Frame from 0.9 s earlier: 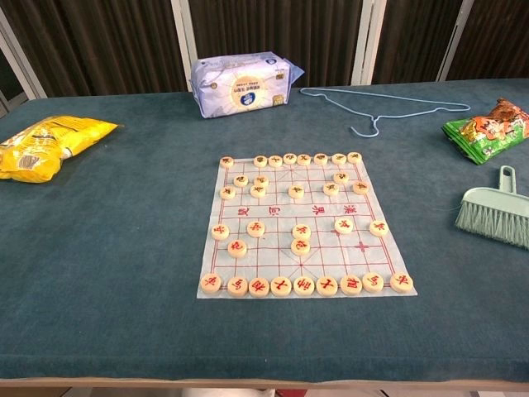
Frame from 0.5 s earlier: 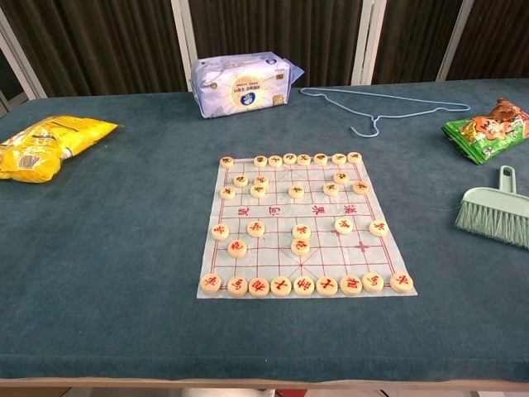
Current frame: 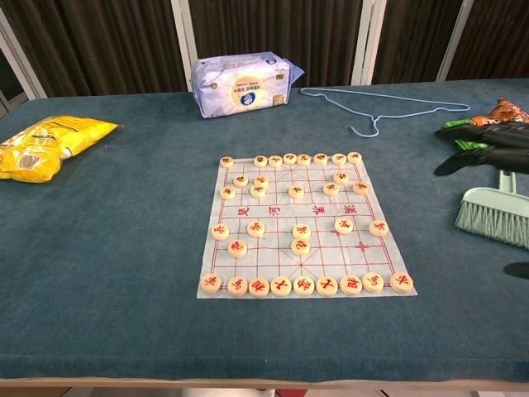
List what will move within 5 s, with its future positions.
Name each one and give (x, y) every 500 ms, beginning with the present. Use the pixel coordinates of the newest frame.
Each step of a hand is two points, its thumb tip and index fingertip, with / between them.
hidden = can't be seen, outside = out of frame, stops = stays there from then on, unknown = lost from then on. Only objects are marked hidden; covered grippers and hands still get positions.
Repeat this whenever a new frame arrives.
round wooden xiangqi piece with red horse character: (373, 282) (373, 282) (373, 282) (373, 282) (373, 283) (374, 282) (369, 250) (350, 241) (348, 244) stops
five-fingered robot hand: (505, 269)/(436, 173) (420, 292)/(375, 239) (391, 293)/(362, 261) (386, 293)/(365, 268) (381, 295)/(363, 273) (379, 295)/(364, 274) (373, 263)/(360, 241) (353, 253)/(341, 233) (353, 250)/(334, 223) (424, 237)/(390, 182) (527, 219)/(483, 131)

